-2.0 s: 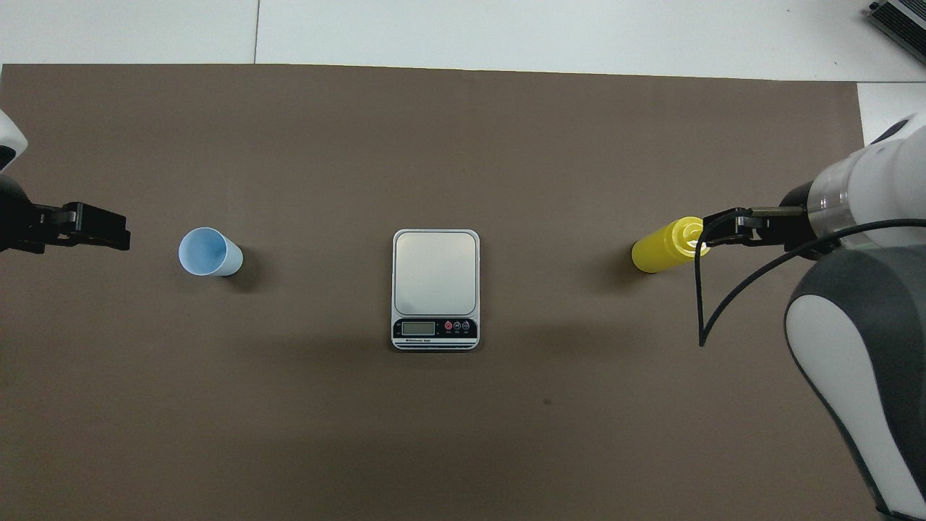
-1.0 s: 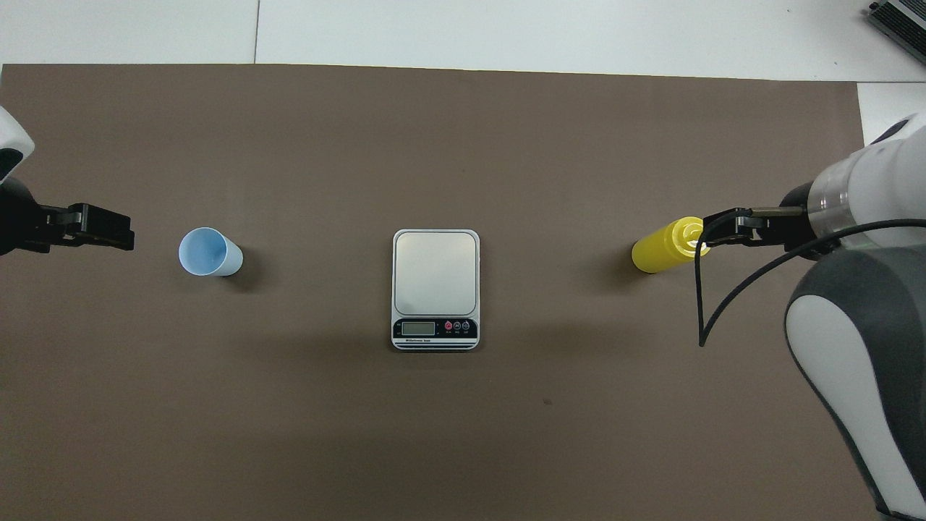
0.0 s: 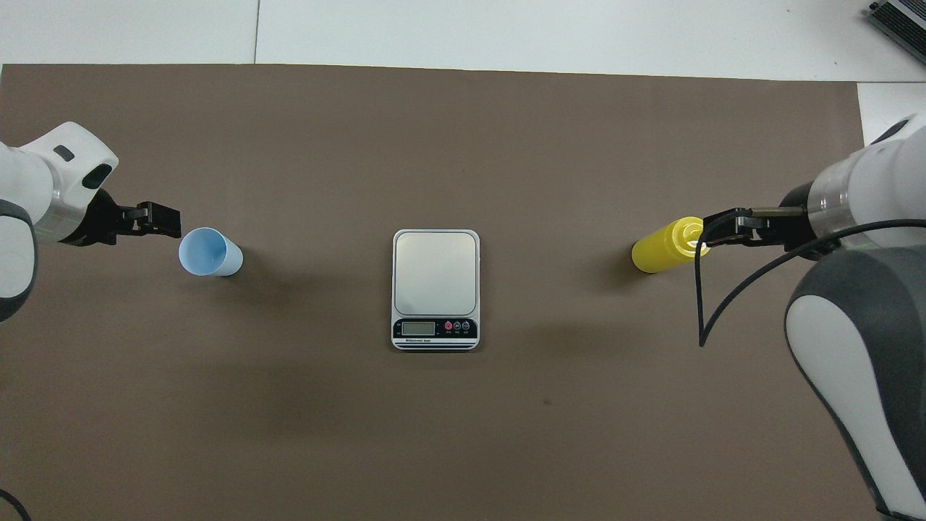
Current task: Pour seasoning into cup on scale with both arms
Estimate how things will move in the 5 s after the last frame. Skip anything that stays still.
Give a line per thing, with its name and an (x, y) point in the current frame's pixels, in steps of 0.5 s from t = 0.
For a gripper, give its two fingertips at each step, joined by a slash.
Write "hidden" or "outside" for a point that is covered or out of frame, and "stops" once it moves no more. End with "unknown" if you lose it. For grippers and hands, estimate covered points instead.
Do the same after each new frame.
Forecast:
blue plastic cup: (210, 253) (210, 253) (210, 253) (208, 248) (194, 213) (264, 200) (381, 220) (433, 248) stops
robot's left gripper: (173, 228)/(112, 236) (197, 242)/(143, 254) (208, 250)/(159, 261) (191, 254)/(188, 255) (157, 217)/(155, 217) (244, 203)/(243, 203) (363, 225)/(361, 226) (411, 254)/(409, 255) (413, 254)/(412, 255) (412, 249)/(410, 250) (421, 248)/(396, 254)

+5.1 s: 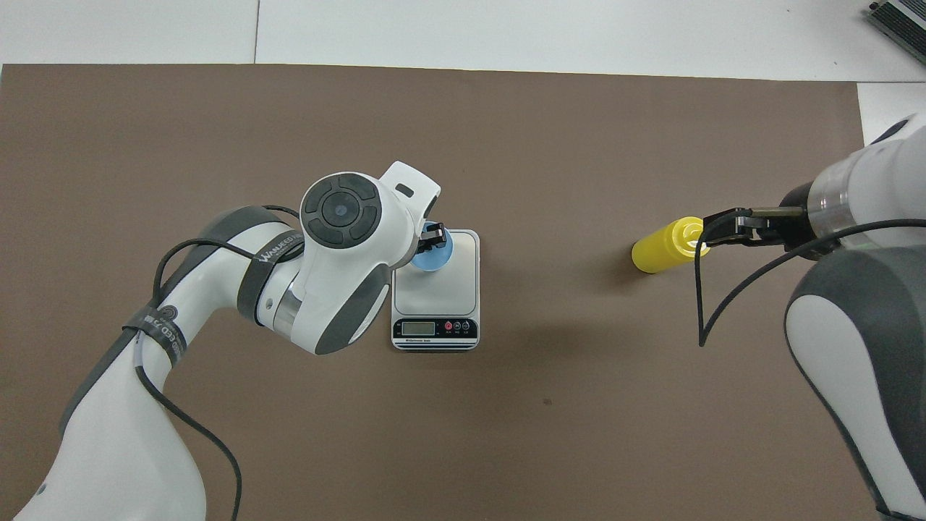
robot's left gripper: (424, 244)/(386, 253) (347, 198)/(285, 211) (224, 202)/(154, 202) (135, 231)/(56, 228) (124, 239)/(44, 233) (100, 236)/(19, 235) (104, 240)/(23, 237) (108, 242)/(27, 239) (114, 243)/(33, 241) (106, 243)/(24, 242) (105, 243)/(24, 242)
robot's right gripper: (784, 242)/(712, 238) (784, 242)/(712, 238) (784, 242)/(712, 238) (791, 241)/(719, 237) (861, 242)/(789, 226) (859, 244)/(802, 211) (800, 230)/(766, 180) (761, 229)/(744, 174) (732, 231)/(723, 176) (711, 237)/(705, 183) (694, 255)/(687, 202)

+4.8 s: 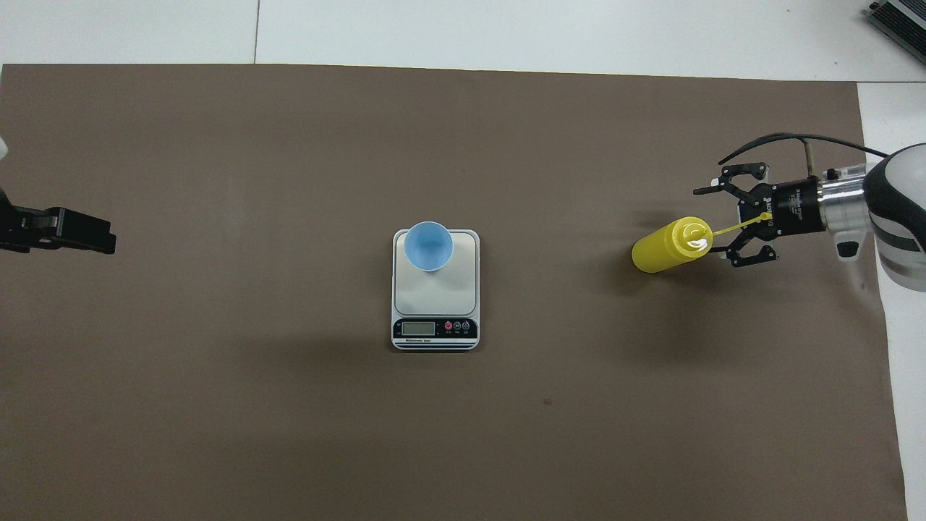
yellow squeeze bottle: (671, 245) (670, 243) (669, 244) (666, 237) (659, 213) (599, 184) (539, 164) (501, 157) (492, 169) (485, 175) (481, 173)
robot's right gripper: (698, 249)/(692, 196) (686, 258)/(680, 205) (672, 268)/(665, 214) (661, 256)/(655, 220) (654, 232)/(650, 195) (595, 205)/(594, 173) (531, 181)/(532, 147) (492, 175)/(486, 143) (483, 192)/(467, 166) (482, 200)/(461, 179) (479, 195)/(458, 175)

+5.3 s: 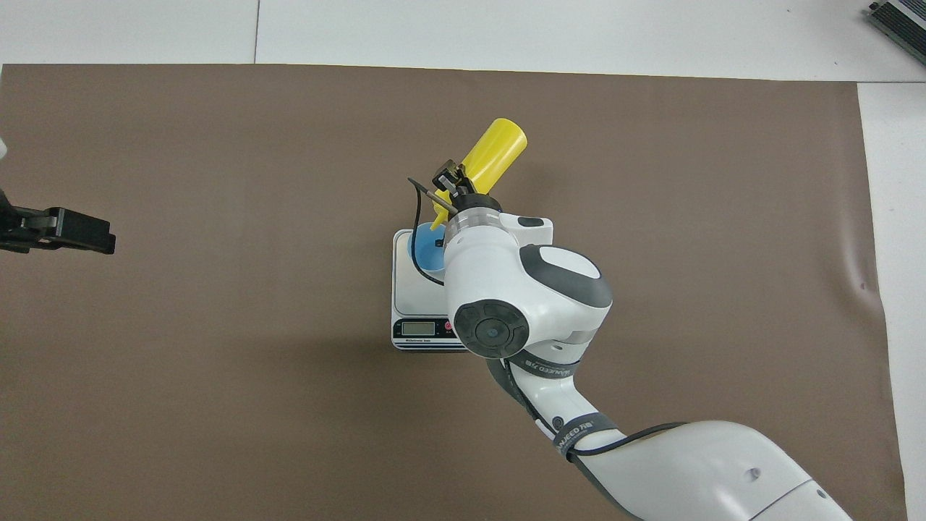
yellow squeeze bottle: (480, 168) (486, 157) (486, 157) (486, 155) (493, 147) (504, 137) (524, 139) (561, 151) (602, 173) (626, 199) (639, 226)
robot's right gripper: (479, 189)/(458, 168) (483, 180)/(461, 160) (485, 180)/(461, 162) (484, 179)/(461, 161) (485, 170)/(464, 148) (497, 158)/(481, 131) (515, 159)/(505, 128) (555, 173)/(541, 141) (609, 192)/(596, 158) (635, 216)/(626, 182) (639, 242)/(631, 212)

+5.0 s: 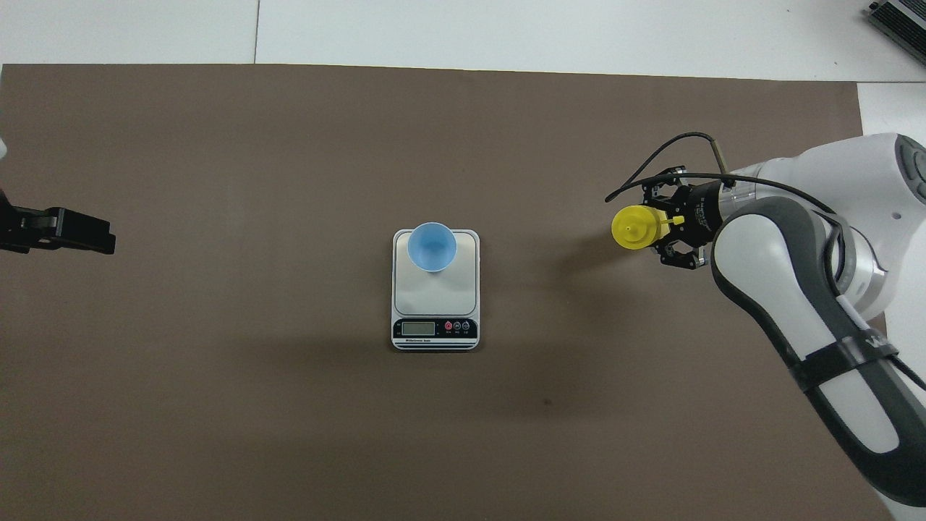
yellow squeeze bottle: (639, 226) (644, 214) (644, 216) (634, 220) (644, 221) (656, 228) stops
robot's right gripper: (639, 242)/(631, 212) (634, 234)/(632, 203) (634, 232)/(637, 201) (640, 240)/(649, 190) (661, 246)/(666, 189) (701, 245)/(695, 185) (716, 255)/(686, 204) (734, 241)/(687, 202) (767, 219)/(707, 188) (779, 202)/(713, 178) (787, 226)/(717, 210)

